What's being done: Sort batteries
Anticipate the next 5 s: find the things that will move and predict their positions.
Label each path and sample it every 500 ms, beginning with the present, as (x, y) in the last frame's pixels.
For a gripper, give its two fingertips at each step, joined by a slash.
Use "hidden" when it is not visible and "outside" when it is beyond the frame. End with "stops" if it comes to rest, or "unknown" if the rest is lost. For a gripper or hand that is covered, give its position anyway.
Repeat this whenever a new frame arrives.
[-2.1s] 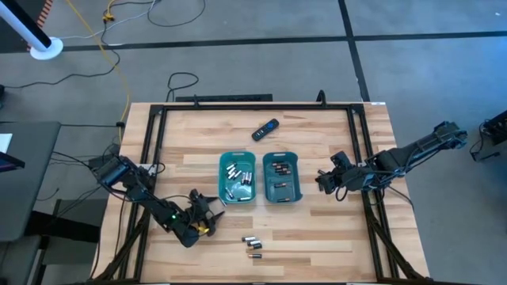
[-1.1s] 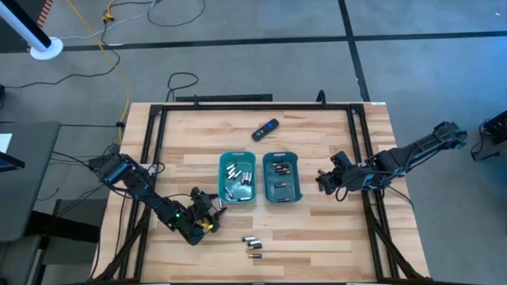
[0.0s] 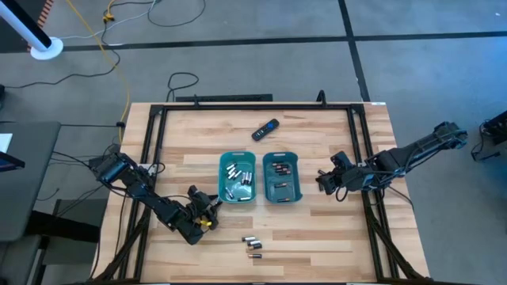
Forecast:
silver battery: (215, 201) (214, 199) (213, 197) hidden hidden hidden hidden hidden hidden hidden (231, 183)
robot's left gripper: (213, 197)/(217, 202) (212, 197)/(214, 199) (204, 194)/(205, 195) (195, 177)/(197, 179) (227, 165)/(228, 167) (241, 171)/(243, 173) (242, 175)/(244, 177) (241, 175)/(245, 178) (241, 165)/(245, 168) (209, 170)/(212, 174) (202, 198)/(205, 202)
robot's right gripper: (315, 180)/(319, 178) (315, 180)/(319, 178) (314, 182)/(317, 179) (312, 183)/(315, 180) (312, 183)/(315, 180) (311, 183)/(315, 180) (311, 184)/(314, 180) (311, 185)/(314, 182) (312, 186)/(315, 183) (328, 178)/(332, 175) (319, 169)/(323, 166)

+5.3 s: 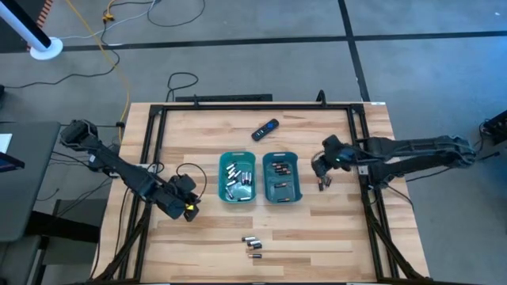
black and copper battery: hidden hidden hidden (320, 171) (317, 166) hidden hidden hidden hidden hidden (282, 182)
black and copper battery: (280, 185) (280, 185) (280, 185) (280, 185) (280, 185) (280, 185) (280, 185) hidden hidden hidden (272, 193)
robot's left gripper: (199, 198)/(201, 201) (199, 195)/(201, 199) (199, 195)/(201, 199) (200, 193)/(201, 198) (200, 192)/(202, 196) (200, 192)/(202, 196) (200, 192)/(202, 196) (200, 192)/(202, 196) (203, 194)/(205, 198) (203, 193)/(205, 198) (201, 178)/(203, 183)
robot's right gripper: (314, 162)/(319, 160) (313, 169)/(319, 165) (316, 173)/(323, 167) (322, 173)/(325, 170) (325, 163)/(326, 163) (298, 150)/(299, 150) (282, 174)/(282, 173) (279, 181)/(280, 180) (278, 182)/(281, 177) (283, 172)/(288, 167) (321, 165)/(328, 163)

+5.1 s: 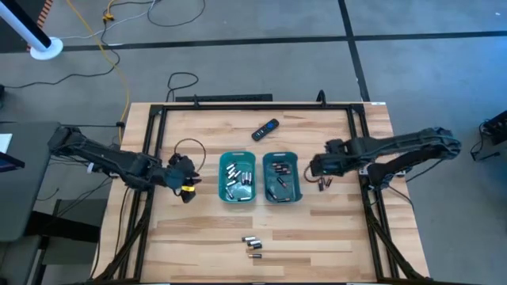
black and copper battery: (329, 181) (329, 181) (329, 181) hidden hidden hidden (290, 162) hidden hidden hidden hidden
robot's right gripper: (324, 168)/(332, 167) (328, 177)/(335, 179) (326, 177)/(332, 180) (328, 182)/(334, 183) (329, 185)/(330, 185) (327, 165)/(328, 165) (291, 151)/(292, 151) (283, 171)/(283, 170) (278, 179)/(279, 177) stops

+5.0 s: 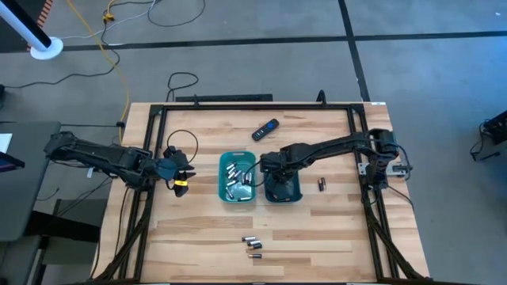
black and copper battery: (323, 183) hidden hidden hidden hidden hidden hidden hidden (314, 175) hidden hidden
robot's right gripper: (277, 180)/(281, 175) (284, 167)/(289, 162) (327, 170)/(333, 168) (325, 185)/(332, 185) (321, 186)/(327, 185) (323, 184)/(330, 183) (329, 181)/(335, 179) (331, 180)/(332, 180) (323, 168)/(324, 168) (287, 172)/(287, 172) (280, 185)/(281, 185)

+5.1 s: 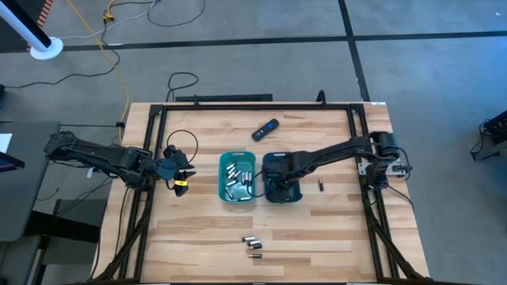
robot's right gripper: (281, 186)/(281, 185) (280, 186)/(282, 182) (302, 166)/(307, 163) (323, 177)/(329, 176) (320, 187)/(325, 186) (319, 189)/(324, 188) (324, 185)/(324, 185) (297, 163)/(297, 163) (282, 180)/(282, 179) (281, 183)/(284, 181) (279, 184)/(286, 179)

